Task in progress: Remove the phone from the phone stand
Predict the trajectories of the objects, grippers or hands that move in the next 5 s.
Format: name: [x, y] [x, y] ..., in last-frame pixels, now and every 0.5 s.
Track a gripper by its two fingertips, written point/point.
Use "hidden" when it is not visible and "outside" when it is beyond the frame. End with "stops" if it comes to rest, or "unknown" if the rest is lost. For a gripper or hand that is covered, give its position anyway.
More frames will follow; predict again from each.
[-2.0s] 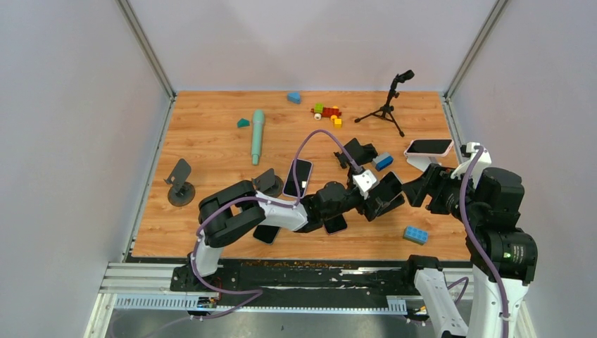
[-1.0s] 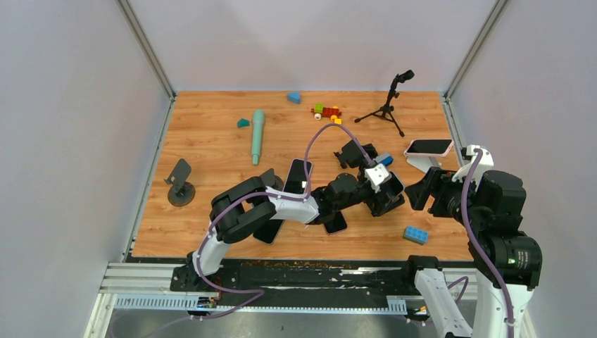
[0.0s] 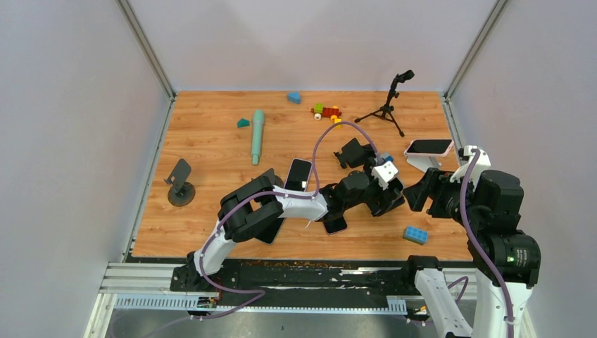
black phone: [384, 191] [384, 191] [384, 191] [385, 188] [364, 180] [305, 158] [249, 163] [232, 172] [234, 172] stops
robot's left gripper: [383, 172]/[400, 193] [385, 175]/[400, 192] [388, 178]/[402, 194] [391, 177]/[405, 195] [371, 164]/[387, 180] [308, 131]/[328, 140] [223, 149]/[245, 145] [215, 159]/[235, 154] [222, 162]/[242, 157] [226, 162]/[244, 156] [227, 164]/[246, 159]
robot's right gripper: [406, 189]/[430, 192] [404, 190]/[427, 192] [406, 188]/[430, 190] [406, 186]/[430, 189] [403, 188]/[425, 191] [401, 189]/[424, 192] [396, 190]/[417, 194] [394, 189]/[415, 193] stops

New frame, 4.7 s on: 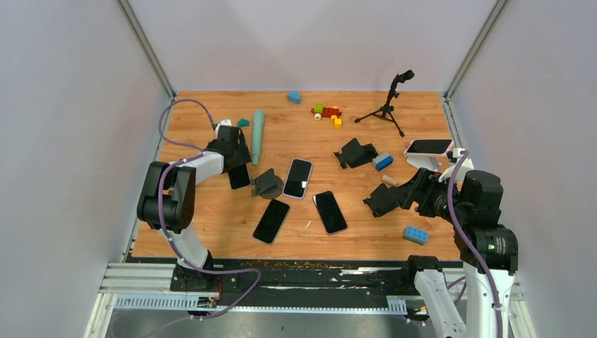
robot's left gripper: [226, 163]/[245, 157] [227, 164]/[246, 158] [225, 164]/[248, 157] [222, 169]/[244, 161] [230, 162]/[254, 156] [248, 170]/[273, 171] [240, 181]/[265, 183] [236, 184]/[262, 188] [232, 184]/[258, 190] stops
robot's right gripper: [392, 190]/[412, 194] [392, 190]/[412, 194] [392, 190]/[412, 194] [392, 189]/[412, 194] [396, 189]/[417, 197] [402, 174]/[423, 191] [440, 150]/[444, 175] [460, 171]/[450, 193] [466, 170]/[451, 189] [446, 160]/[434, 178] [444, 152]/[433, 170]

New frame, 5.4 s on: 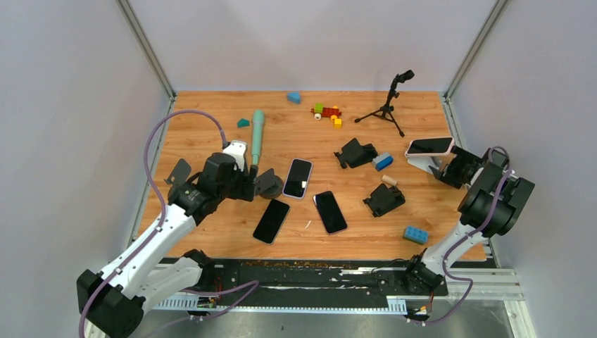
phone in pink case: [429, 146] [429, 146] [430, 146] [430, 146] [432, 147] [429, 147] [426, 146] [422, 144] [417, 143] [412, 143] [407, 146]
white phone stand: [424, 160] [424, 159] [425, 159] [425, 158] [426, 156] [424, 156] [422, 156] [418, 156] [414, 155] [410, 155] [405, 157]
robot's right gripper: [443, 147]/[432, 165] [437, 143]/[427, 159] [436, 144]/[427, 159] [433, 145]/[427, 156] [431, 148]/[428, 155] [430, 148]/[427, 153] [425, 146]/[423, 150] [419, 145]/[417, 149] [413, 143]/[411, 148] [409, 144]/[407, 148] [403, 146]/[403, 150]

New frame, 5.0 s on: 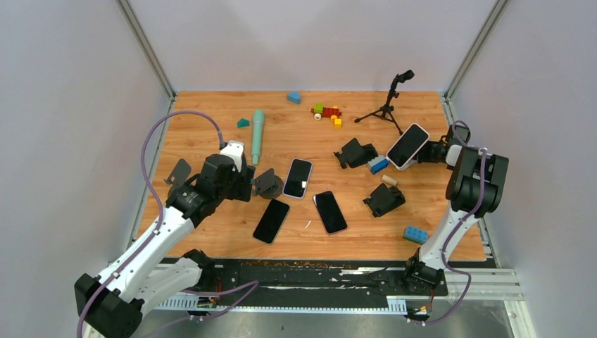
phone in pink case: [408, 146] [398, 152] [392, 158] [387, 164] [382, 170] stops
white phone stand: [406, 157] [396, 162] [390, 166] [384, 170] [379, 174] stops
blue and grey toy block: [378, 164] [368, 170] [361, 173] [355, 175] [349, 177] stops
robot's left gripper: [222, 180]/[249, 186] [223, 180]/[249, 186] [223, 180]/[249, 187] [223, 180]/[249, 187] [223, 180]/[249, 187] [223, 180]/[250, 187] [229, 174]/[256, 181] [306, 164]/[327, 181] [347, 151]/[367, 170] [370, 158]/[387, 178] [378, 160]/[395, 180]
robot's right gripper: [404, 145]/[403, 150] [395, 150]/[394, 155] [385, 159]/[385, 164] [374, 167]/[375, 174] [375, 165]/[376, 180] [400, 171]/[400, 188] [429, 165]/[430, 182] [442, 139]/[452, 153] [399, 149]/[424, 151] [408, 156]/[438, 158] [408, 160]/[439, 161]

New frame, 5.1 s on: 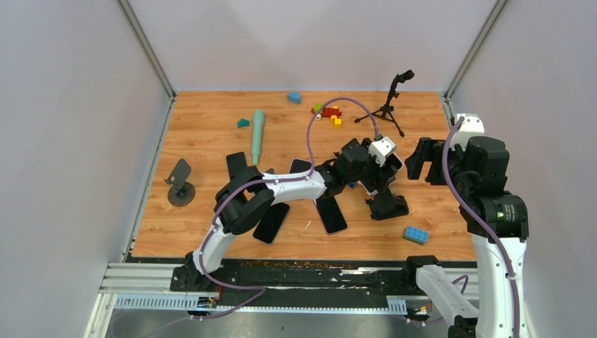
phone in pink case: [381, 171] [381, 169] [381, 169] [380, 168] [380, 167] [381, 168] [381, 167] [381, 163] [381, 158] [361, 152] [336, 180]
robot's left gripper: [379, 160]/[396, 179] [383, 154]/[401, 172] [378, 155]/[395, 175] [377, 154]/[392, 176] [378, 147]/[391, 168] [380, 156]/[391, 177] [381, 158]/[393, 178] [381, 157]/[393, 173] [382, 150]/[396, 166] [354, 143]/[372, 157] [300, 192]/[319, 201]
robot's right gripper: [408, 160]/[439, 162] [407, 161]/[438, 163] [407, 161]/[438, 163] [406, 161]/[436, 163] [405, 163]/[434, 165] [404, 164]/[434, 166] [404, 165]/[433, 167] [403, 166]/[433, 168] [405, 162]/[435, 164] [409, 161]/[439, 164] [401, 168]/[429, 172]

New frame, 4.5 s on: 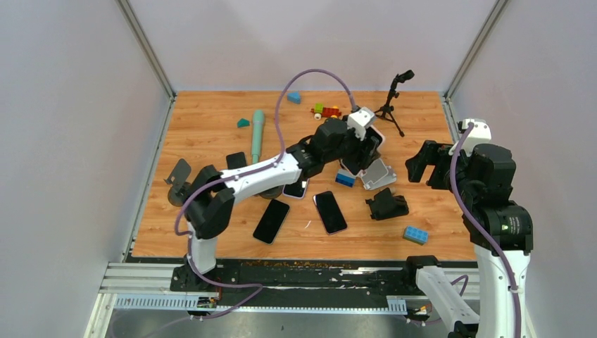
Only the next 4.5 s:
phone in pink case: [363, 150] [338, 179] [313, 207] [300, 223] [302, 221] [303, 221] [303, 221] [301, 223] [296, 226] [297, 227]
robot's left gripper: [362, 139]/[379, 154] [305, 187]/[324, 196] [292, 212]/[311, 218] [298, 213]/[318, 218] [297, 211]/[317, 217] [292, 212]/[314, 218] [290, 211]/[314, 218] [289, 212]/[311, 218] [283, 216]/[307, 223] [279, 222]/[304, 230]
robot's right gripper: [409, 161]/[439, 164] [402, 167]/[430, 171] [395, 173]/[422, 177] [393, 173]/[419, 178] stops

